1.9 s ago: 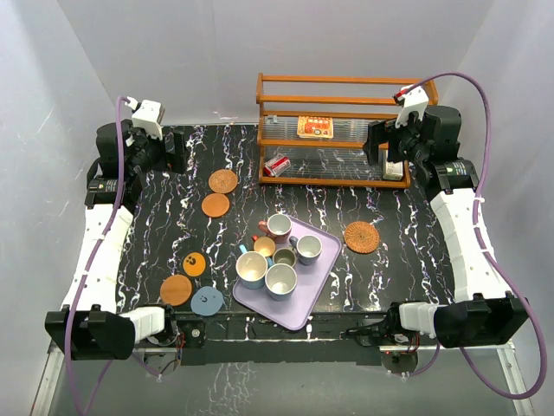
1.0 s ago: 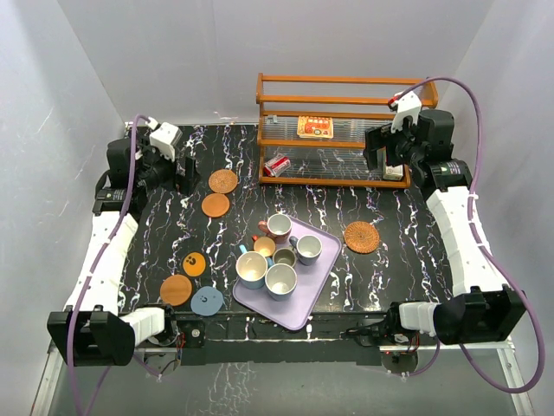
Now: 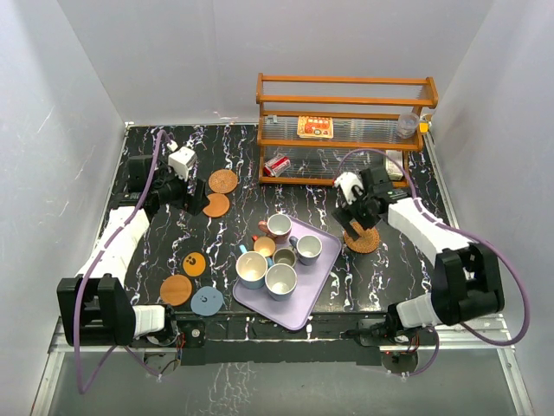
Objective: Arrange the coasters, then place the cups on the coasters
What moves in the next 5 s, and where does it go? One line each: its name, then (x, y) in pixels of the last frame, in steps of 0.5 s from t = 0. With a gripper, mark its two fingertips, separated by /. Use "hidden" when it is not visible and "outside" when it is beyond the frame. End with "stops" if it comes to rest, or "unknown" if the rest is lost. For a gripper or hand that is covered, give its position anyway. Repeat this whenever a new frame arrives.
large woven coaster: (361, 237) (353, 224) (331, 207) (294, 199) (266, 198) (245, 202) stops
small woven coaster: (223, 181) (223, 181) (223, 181) (223, 181) (223, 181) (223, 181) (223, 181) (223, 181) (223, 181) (215, 184) (200, 184)
robot's left gripper: (185, 188)/(210, 201) (186, 188)/(210, 201) (186, 189)/(210, 203) (185, 189)/(209, 203) (180, 191)/(205, 203) (169, 191)/(196, 201) (168, 199)/(194, 211) (190, 195)/(212, 209) (205, 165)/(226, 174) (195, 168)/(217, 177) (163, 168)/(187, 175)
robot's right gripper: (350, 234)/(372, 214) (353, 239)/(372, 219) (324, 212)/(337, 197) (288, 207)/(297, 194) (262, 206)/(269, 193) (238, 213)/(244, 198) (252, 205)/(262, 186) (302, 180)/(315, 163) (320, 206)/(334, 188) (334, 202)/(350, 187) (337, 201)/(355, 187)

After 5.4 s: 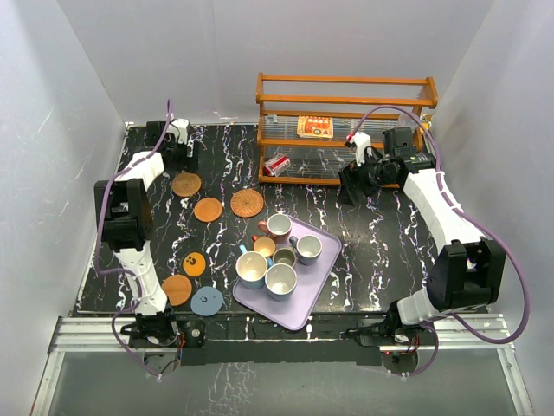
large woven coaster: (247, 203) (246, 202) (245, 201) (244, 199) (232, 189) (225, 183) stops
robot's left gripper: (174, 163)/(199, 168) (220, 163)/(243, 175) (225, 180)/(245, 195) (219, 178)/(240, 193) (198, 168)/(221, 181) (196, 166)/(220, 179) (198, 162)/(222, 174) (199, 176)/(222, 190) (202, 191)/(224, 205) (206, 197)/(227, 211) (207, 196)/(227, 211)
robot's right gripper: (338, 200)/(355, 187) (345, 201)/(363, 188) (348, 201)/(367, 188) (349, 200)/(368, 188) (348, 200)/(367, 188) (348, 200)/(367, 188) (348, 200)/(366, 188) (346, 201)/(365, 188) (348, 201)/(369, 188) stops

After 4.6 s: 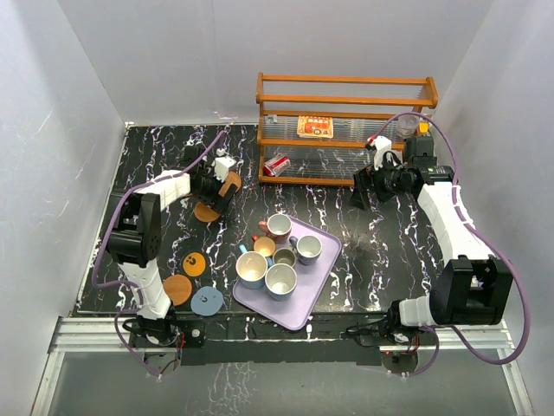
plain light wooden coaster: (208, 210) (208, 210) (206, 213) (198, 216) (190, 218) (184, 217) stops
robot's left gripper: (207, 196)/(227, 210) (207, 196)/(226, 211) (203, 200)/(221, 215) (195, 203)/(214, 217) (185, 204)/(204, 216) (180, 204)/(200, 215) (177, 204)/(198, 214) (174, 196)/(198, 208) (171, 201)/(195, 217) (168, 238)/(187, 258) (158, 259)/(174, 282)

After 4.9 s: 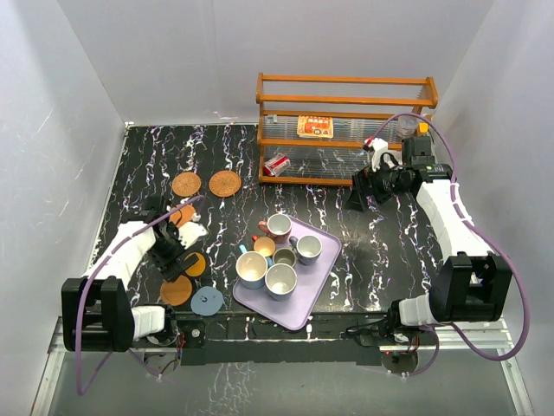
plain brown wooden coaster: (176, 289) (176, 289) (175, 289) (164, 275) (161, 263) (163, 251) (166, 247) (170, 245) (181, 246) (196, 243) (215, 229)
robot's left gripper: (160, 258)/(175, 280) (154, 259)/(171, 283) (147, 257)/(168, 279) (132, 244)/(154, 263) (134, 236)/(158, 252) (144, 223)/(169, 239) (156, 221)/(180, 239) (161, 225)/(183, 244) (173, 225)/(194, 246) (192, 219)/(210, 242) (213, 203)/(230, 224)
robot's right gripper: (345, 206)/(365, 193) (345, 206)/(364, 194) (345, 207)/(365, 194) (345, 207)/(365, 194) (346, 207)/(366, 194) (346, 207)/(367, 194) (347, 208)/(369, 194) (348, 207)/(369, 194) (349, 208)/(371, 195) (350, 210)/(373, 197) (352, 210)/(375, 197)

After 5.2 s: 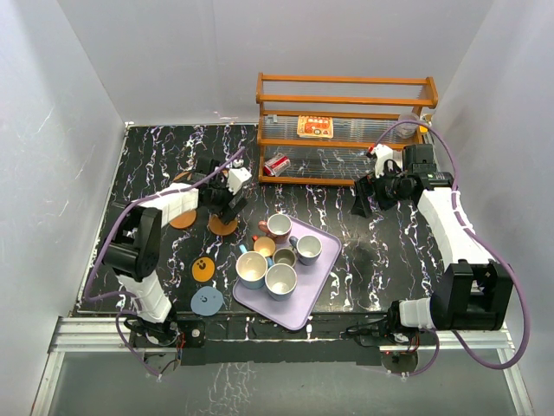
robot's left gripper: (217, 199)/(235, 219) (218, 193)/(236, 212) (212, 192)/(231, 210) (202, 190)/(222, 208) (198, 190)/(218, 209) (196, 193)/(216, 211) (195, 198)/(215, 217) (194, 235)/(206, 260) (190, 254)/(197, 281) (189, 256)/(197, 283) (192, 252)/(203, 276)

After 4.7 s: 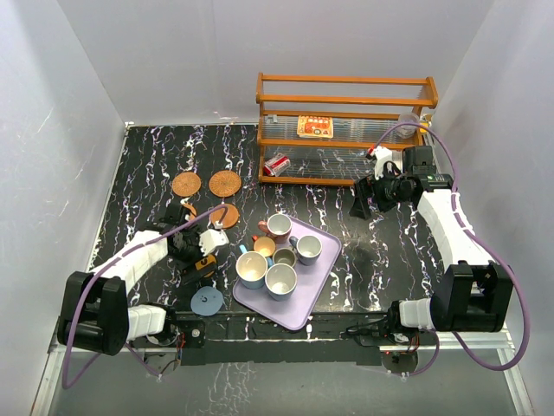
small orange face coaster: (205, 266) (209, 257) (219, 250) stops
robot's left gripper: (189, 255)/(199, 281) (197, 248)/(208, 270) (208, 241)/(217, 262) (210, 243)/(218, 264) (205, 247)/(214, 271) (197, 246)/(208, 273) (197, 264)/(204, 293) (207, 265)/(210, 296) (216, 275)/(207, 307) (226, 288)/(205, 313) (225, 296)/(203, 313)

